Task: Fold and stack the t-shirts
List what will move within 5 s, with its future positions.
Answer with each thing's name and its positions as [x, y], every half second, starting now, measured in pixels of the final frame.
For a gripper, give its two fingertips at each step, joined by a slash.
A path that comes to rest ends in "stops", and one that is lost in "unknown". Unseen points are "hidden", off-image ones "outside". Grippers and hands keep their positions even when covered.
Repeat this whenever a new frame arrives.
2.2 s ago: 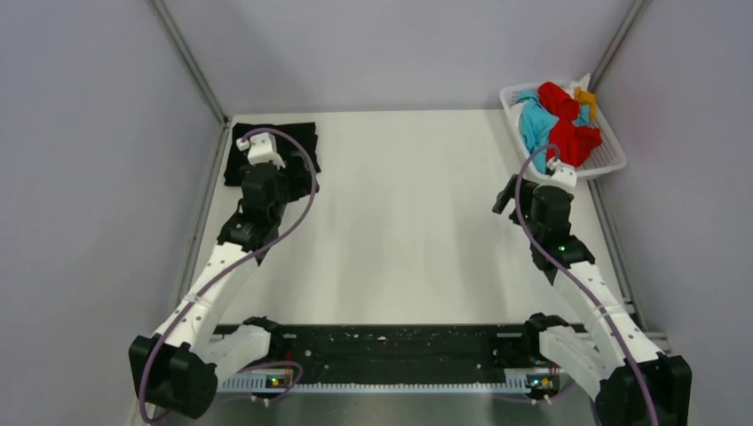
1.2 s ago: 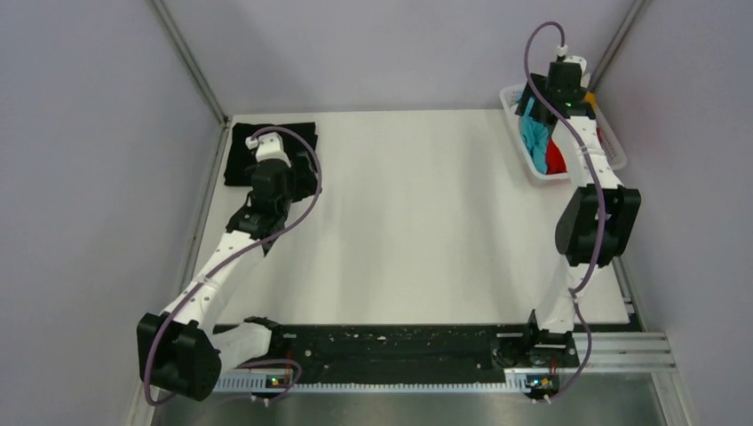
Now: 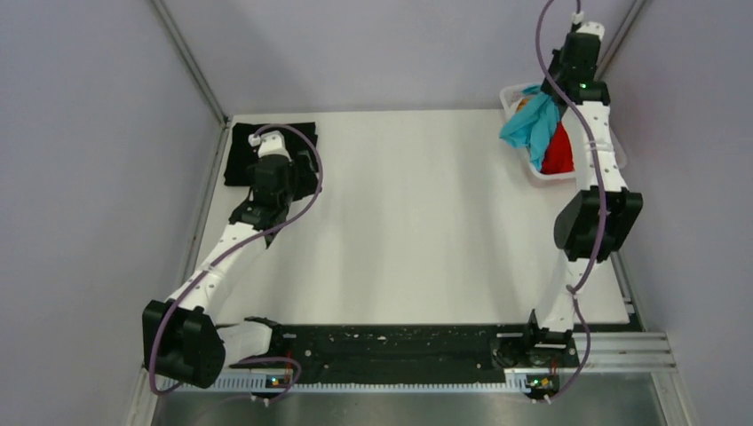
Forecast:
turquoise t-shirt: [533, 124] [555, 72] [466, 81] [388, 155] [398, 199] [407, 205] [407, 205] [407, 205] [407, 205] [402, 195] [401, 170]
red t-shirt: [569, 138] [582, 143] [593, 139] [599, 136] stops
robot's left gripper: [281, 184]/[313, 175] [280, 182]/[312, 173] [277, 182]/[309, 171] [261, 193]/[294, 178] [277, 224]/[307, 209] [294, 263]/[320, 248] [321, 262]/[329, 257] [332, 261]/[332, 261] [327, 255]/[327, 255] [323, 224]/[323, 224] [291, 121]/[291, 121]
robot's right gripper: [553, 82]/[554, 82] outside outside [431, 29]/[431, 29] [483, 155]/[516, 164] [494, 196]/[528, 207] [501, 208]/[535, 223] [500, 219]/[532, 233] [494, 236]/[510, 244] [498, 226]/[498, 227] [529, 118]/[529, 118]

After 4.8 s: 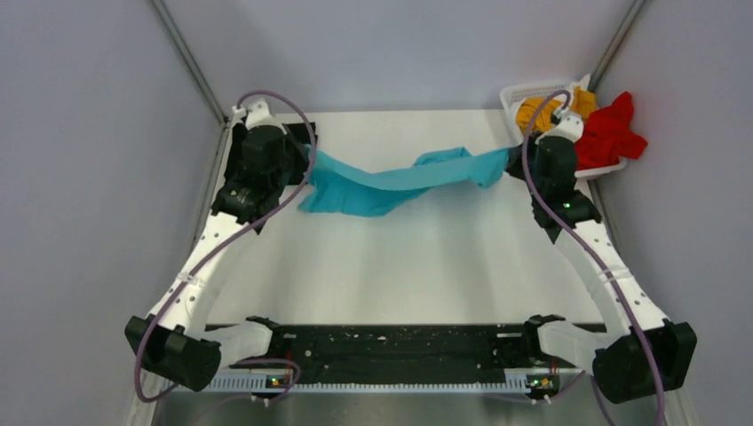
turquoise t-shirt: [394, 181] [414, 146] [444, 192] [421, 235] [421, 254] [419, 254] [419, 253] [418, 249] [418, 248] [419, 245] [423, 236]
robot's left gripper: [305, 148]/[305, 148] [248, 88]/[248, 88] [198, 109]/[198, 109] [289, 107]/[289, 107] [292, 189]/[319, 175] [325, 198]/[351, 184] [328, 221]/[354, 208] [322, 221]/[348, 208] [320, 217]/[346, 203] [322, 192]/[348, 180] [323, 177]/[348, 165]
robot's right gripper: [513, 150]/[514, 150] [567, 63]/[567, 63] [653, 62]/[654, 61] [517, 100]/[518, 99] [453, 170]/[482, 173] [446, 180]/[473, 186] [444, 184]/[471, 191] [440, 137]/[466, 143] [445, 130]/[474, 134] [460, 187]/[491, 192] [462, 170]/[491, 175]

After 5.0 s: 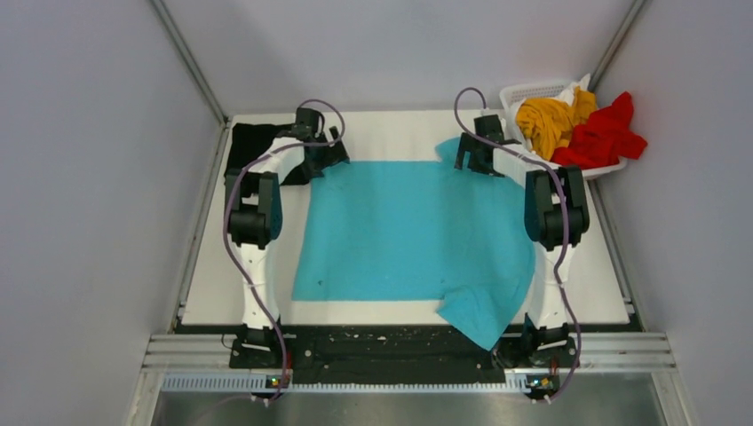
turquoise t-shirt: [424, 235] [421, 212] [421, 212] [421, 212] [421, 212] [421, 212] [421, 212] [421, 212] [421, 212] [421, 215] [420, 218]
robot's left gripper: [323, 175]/[347, 163] [327, 149]/[349, 136] [321, 132]/[346, 120] [287, 227]/[315, 212] [291, 274]/[307, 261] [301, 264]/[301, 264] [299, 265]/[299, 265] [296, 265]/[296, 265] [296, 262]/[296, 262] [293, 275]/[293, 275] [299, 269]/[299, 269]
robot's right gripper: [462, 168]/[491, 173] [461, 151]/[489, 155] [456, 137]/[486, 137] [455, 185]/[488, 185] [456, 189]/[488, 190] [462, 192]/[495, 194] [449, 243]/[483, 241] [465, 310]/[487, 307] [474, 313]/[484, 313] [485, 327]/[485, 327] [483, 291]/[483, 291]

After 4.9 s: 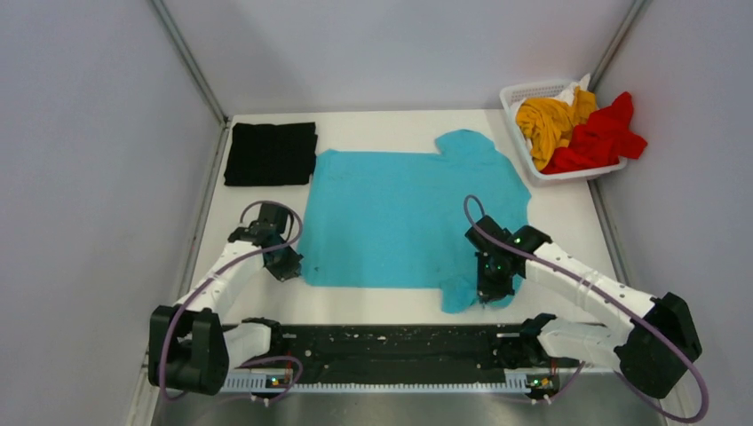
turquoise t-shirt: [420, 220] [419, 207] [420, 201] [421, 200] [421, 200] [421, 200] [421, 200] [421, 200] [421, 204] [417, 232] [413, 255]
robot's left gripper: [298, 274]/[298, 274] [304, 229]/[304, 229] [300, 216]/[300, 216] [305, 203]/[305, 203] [292, 203]/[317, 184] [298, 212]/[323, 193] [297, 211]/[322, 192] [315, 206]/[340, 189] [324, 218]/[347, 201] [311, 264]/[334, 243] [303, 288]/[326, 265]
robot's right gripper: [484, 300]/[484, 300] [482, 240]/[483, 241] [487, 216]/[487, 216] [490, 207]/[491, 207] [471, 197]/[496, 203] [453, 219]/[482, 228] [432, 182]/[459, 191] [449, 195]/[478, 203] [448, 216]/[476, 225] [447, 246]/[476, 255] [449, 272]/[479, 280]

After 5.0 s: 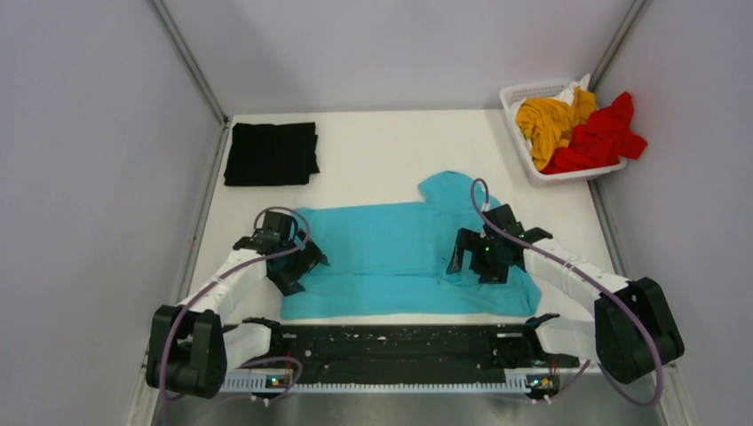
turquoise t-shirt: [413, 255] [413, 255] [413, 255] [413, 255] [413, 255] [413, 256] [413, 256] [412, 257] [411, 259] [410, 267] [408, 277]
robot's left gripper: [303, 288]/[326, 265] [287, 242]/[313, 222] [280, 202]/[303, 188] [290, 215]/[304, 207] [296, 216]/[296, 216] [296, 216]/[296, 216] [297, 216]/[297, 216] [297, 213]/[297, 213] [298, 219]/[298, 219] [293, 233]/[293, 233] [295, 248]/[295, 248]
robot's right gripper: [448, 272]/[479, 280] [449, 218]/[481, 224] [450, 180]/[480, 188] [452, 179]/[482, 187] [448, 173]/[479, 180] [434, 167]/[459, 167] [442, 180]/[461, 180] [449, 179]/[449, 179] [452, 180]/[452, 180] [460, 212]/[461, 212] [473, 238]/[474, 238]

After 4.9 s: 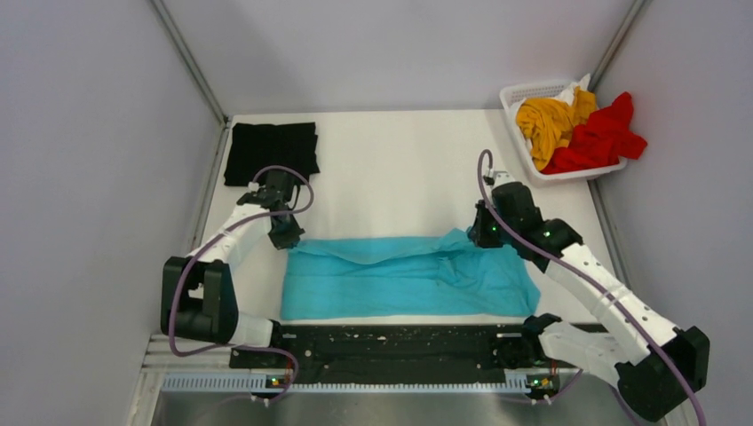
turquoise t-shirt: [408, 277] [408, 278] [408, 278] [409, 277] [409, 274] [409, 268] [408, 262] [405, 244] [400, 229] [395, 215] [395, 215]
robot's left gripper: [294, 245]/[294, 245] [293, 255]/[296, 254] [267, 252]/[297, 234] [309, 246]/[336, 230] [301, 263]/[330, 248] [303, 260]/[332, 246] [311, 264]/[340, 251] [332, 264]/[360, 248] [359, 261]/[387, 247] [381, 269]/[411, 258] [376, 253]/[406, 245]
robot's right gripper: [470, 234]/[471, 234] [471, 262]/[473, 263] [450, 295]/[476, 296] [433, 276]/[465, 277] [460, 305]/[495, 314] [463, 258]/[495, 272] [465, 239]/[494, 255] [435, 155]/[459, 169] [408, 123]/[426, 139] [380, 121]/[395, 138] [385, 103]/[408, 114]

